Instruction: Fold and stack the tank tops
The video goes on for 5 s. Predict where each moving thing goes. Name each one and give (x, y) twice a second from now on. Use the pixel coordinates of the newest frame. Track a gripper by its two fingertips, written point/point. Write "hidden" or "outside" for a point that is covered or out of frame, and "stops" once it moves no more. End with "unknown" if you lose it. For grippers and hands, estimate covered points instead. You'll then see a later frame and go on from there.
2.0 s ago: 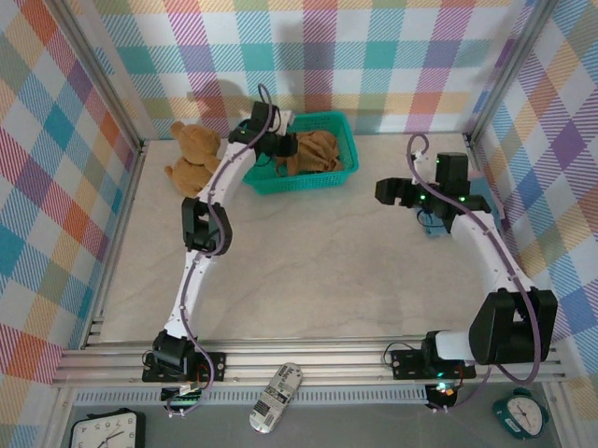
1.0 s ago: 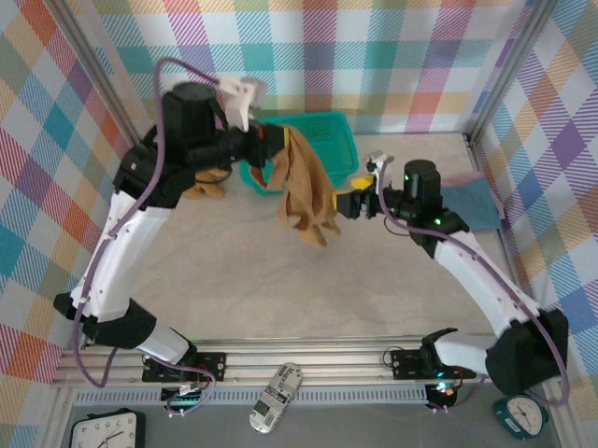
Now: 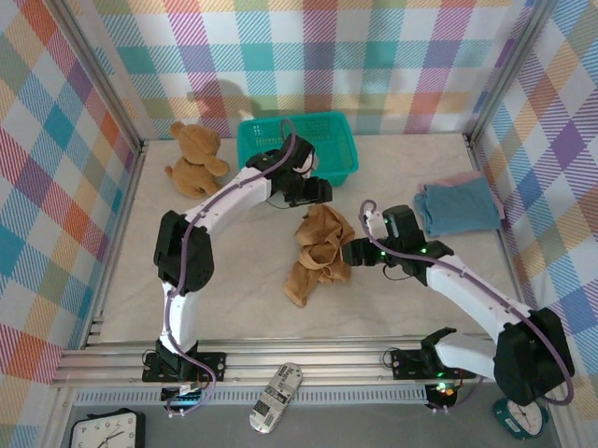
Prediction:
brown tank top: (320, 251) (320, 251) (319, 251) (321, 247) (323, 213) (328, 175) (320, 205) (281, 256) (279, 259) (279, 259) (273, 271)
robot's left gripper: (311, 202)/(328, 199) (284, 235)/(302, 233) (285, 236)/(300, 235) (299, 232)/(300, 232) (277, 139)/(277, 139) (280, 84)/(280, 84) (274, 129)/(274, 129) (224, 202)/(227, 202) (224, 218)/(240, 216) (248, 279)/(262, 275) (231, 268)/(242, 266)
robot's right gripper: (342, 252)/(356, 248) (327, 256)/(341, 253) (328, 251)/(331, 250) (336, 250)/(337, 250) (372, 184)/(373, 183) (398, 132)/(398, 132) (284, 239)/(284, 238) (216, 297)/(219, 287) (294, 233)/(306, 220) (304, 229)/(315, 218) (312, 267)/(318, 263)

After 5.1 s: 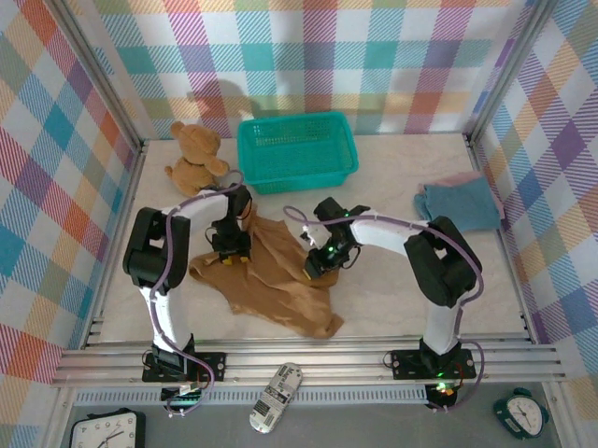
brown tank top: (271, 273) (269, 266) (270, 266) (270, 266) (260, 258) (260, 258) (260, 258) (260, 254) (264, 251) (272, 248) (272, 245)
robot's left gripper: (231, 263)/(242, 261) (235, 229)/(249, 228) (246, 290)/(263, 286) (251, 308)/(254, 308) (225, 254)/(225, 254) (219, 247)/(234, 245) (225, 310)/(242, 306) (232, 312)/(243, 309) (227, 279)/(228, 279) (219, 268)/(219, 268) (217, 269)/(217, 269)
robot's right gripper: (309, 277)/(316, 273) (310, 261)/(322, 257) (326, 262)/(338, 257) (325, 273)/(326, 273) (317, 276)/(318, 276) (314, 263)/(326, 267) (331, 285)/(341, 275) (319, 287)/(324, 275) (323, 270)/(323, 269) (318, 272)/(324, 273) (328, 264)/(340, 262)

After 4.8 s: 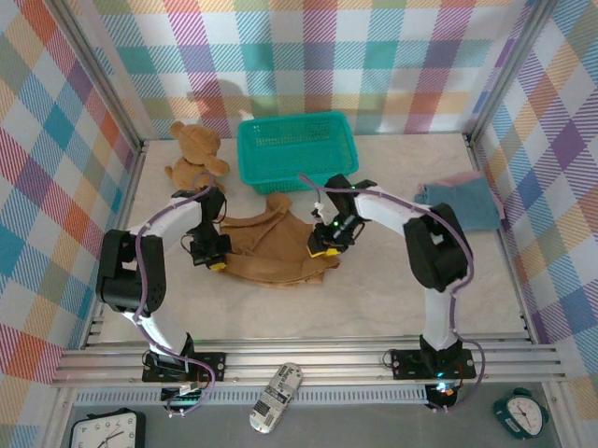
brown tank top: (272, 245) (271, 245) (271, 244) (261, 220) (249, 189) (233, 166) (183, 150) (225, 213) (257, 245) (281, 259) (289, 265)
robot's left gripper: (219, 267)/(219, 267) (215, 266)/(216, 266) (215, 261)/(215, 261) (208, 224)/(209, 224) (160, 160)/(160, 159) (122, 136)/(123, 136) (86, 141)/(86, 141) (192, 241)/(192, 241) (230, 275)/(230, 275) (298, 316)/(298, 316) (349, 337)/(349, 337)
robot's right gripper: (312, 256)/(323, 256) (333, 270)/(346, 267) (330, 266)/(335, 265) (330, 222)/(330, 222) (337, 118)/(337, 117) (313, 60)/(313, 59) (269, 86)/(269, 86) (315, 180)/(315, 180) (346, 203)/(347, 203) (366, 204)/(366, 204) (377, 209)/(377, 209)

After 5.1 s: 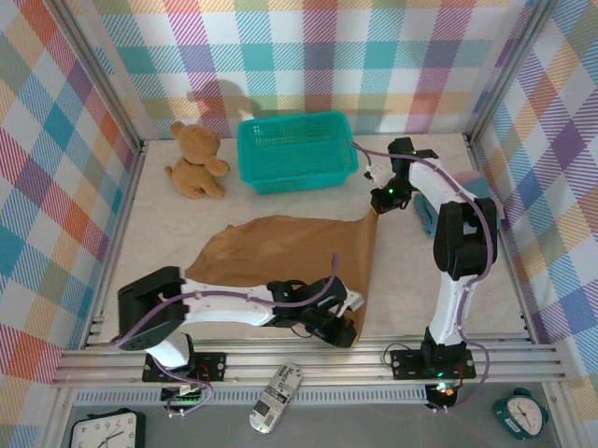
brown tank top: (290, 266) (296, 270) (294, 268) (291, 264) (287, 256) (287, 256) (287, 256) (287, 257) (285, 256) (284, 252) (284, 251)
robot's left gripper: (354, 342)/(354, 342) (349, 329)/(363, 339) (253, 257)/(271, 258) (224, 270)/(242, 267) (220, 267)/(238, 262) (234, 317)/(250, 309) (242, 315)/(246, 314) (239, 309)/(239, 309) (233, 292)/(234, 291) (240, 269)/(241, 269) (241, 265)/(247, 265)
robot's right gripper: (377, 210)/(377, 210) (375, 213)/(384, 210) (353, 243)/(366, 244) (340, 232)/(353, 233) (333, 242)/(346, 231) (348, 330)/(351, 312) (353, 319)/(355, 310) (353, 320)/(353, 319) (349, 307)/(349, 306) (357, 291)/(358, 290) (362, 277)/(367, 271)

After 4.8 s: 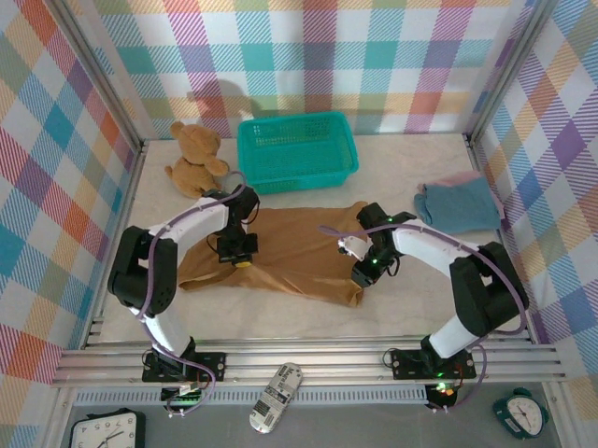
brown tank top: (284, 251) (284, 251) (283, 251) (284, 251) (285, 250) (285, 250) (286, 249) (286, 251) (289, 260) (292, 270) (292, 270)
robot's left gripper: (245, 264)/(245, 264) (231, 269)/(246, 266) (190, 286)/(205, 278) (176, 291)/(190, 282) (185, 274)/(185, 274) (187, 266)/(189, 265) (176, 262)/(190, 254) (210, 257)/(222, 250) (210, 285)/(221, 280) (218, 236)/(232, 231) (257, 222)/(270, 221)
robot's right gripper: (358, 282)/(362, 278) (348, 281)/(355, 270) (357, 304)/(361, 294) (358, 302)/(363, 291) (360, 298)/(364, 290) (362, 297)/(365, 290) (356, 291)/(363, 277) (325, 272)/(338, 264) (332, 282)/(346, 278) (351, 258)/(369, 255) (365, 224)/(380, 223)

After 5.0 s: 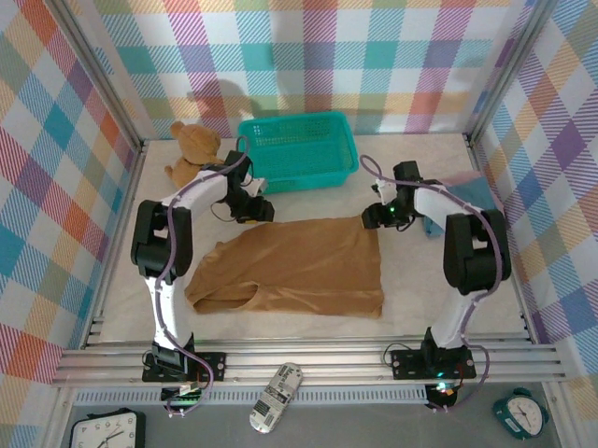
brown tank top: (292, 270) (292, 270) (292, 269) (292, 269) (292, 270) (292, 270) (292, 269) (289, 273) (286, 277) stops
robot's left gripper: (257, 222)/(270, 221) (266, 223)/(275, 223) (274, 223)/(274, 223) (272, 216)/(272, 216) (258, 222)/(270, 224) (267, 229)/(274, 232) (268, 227)/(269, 227) (268, 240)/(268, 240) (260, 238)/(260, 239) (257, 257)/(258, 258) (245, 263)/(254, 270)
robot's right gripper: (365, 224)/(380, 223) (366, 220)/(379, 220) (363, 214)/(371, 214) (365, 213)/(366, 213) (365, 220)/(366, 220) (365, 221)/(366, 221) (364, 223)/(365, 222) (363, 237)/(364, 236) (364, 242)/(366, 240) (362, 257)/(364, 254) (371, 271)/(373, 267)

